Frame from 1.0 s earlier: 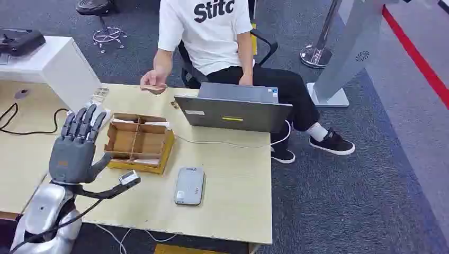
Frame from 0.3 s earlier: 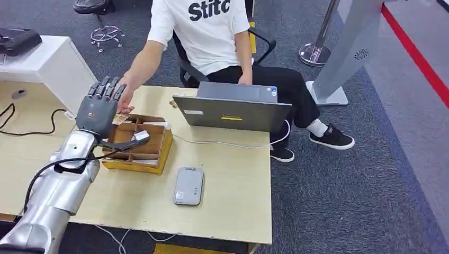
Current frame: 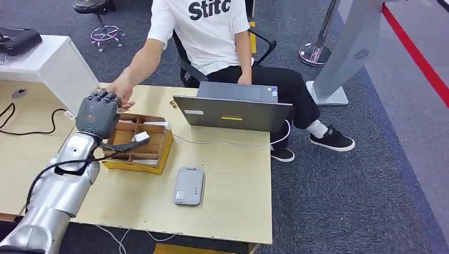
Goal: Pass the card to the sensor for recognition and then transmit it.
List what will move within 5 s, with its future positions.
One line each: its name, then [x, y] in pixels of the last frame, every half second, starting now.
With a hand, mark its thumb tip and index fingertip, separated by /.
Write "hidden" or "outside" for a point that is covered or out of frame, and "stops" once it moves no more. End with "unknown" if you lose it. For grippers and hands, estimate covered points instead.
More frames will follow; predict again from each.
small tan printed card: hidden [135, 123] [183, 171] [182, 165] [181, 159] [153, 137] [133, 120] [133, 108] [138, 103] stops
gray robot hand: [116, 116]/[119, 100] [141, 122]/[138, 114] [182, 174]/[183, 165] [182, 168]/[183, 159] [182, 162]/[182, 153] [156, 139]/[154, 130] [137, 129]/[135, 115] [141, 143]/[139, 112] [139, 169]/[141, 132] [116, 175]/[119, 138] [112, 171]/[115, 134]
human hand on the left: [119, 106]/[109, 102] [145, 98]/[140, 98] [168, 105]/[165, 109] [162, 99]/[159, 104] [157, 93]/[154, 98] [138, 106]/[131, 107] [130, 113]/[118, 113] [132, 102]/[124, 106] [133, 96]/[132, 103] [134, 97]/[130, 103] [136, 103]/[124, 105]
human hand on the right: [239, 86]/[244, 91] [239, 86]/[244, 91] [240, 86]/[245, 91] [240, 86]/[245, 91] [241, 86]/[246, 91] [239, 86]/[244, 91] [238, 86]/[243, 91] [237, 86]/[242, 91] [232, 85]/[237, 91] [227, 85]/[231, 91] [223, 85]/[227, 91]

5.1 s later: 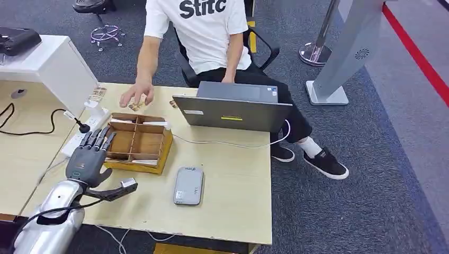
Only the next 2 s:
gray robot hand: [111, 170]/[114, 133] [112, 162]/[113, 147] [108, 138]/[106, 130] [101, 114]/[98, 105] [98, 113]/[96, 105]
human hand on the left: [136, 104]/[123, 105] [139, 114]/[126, 113] [138, 114]/[121, 111] [126, 109]/[97, 100] [122, 109]/[95, 102]

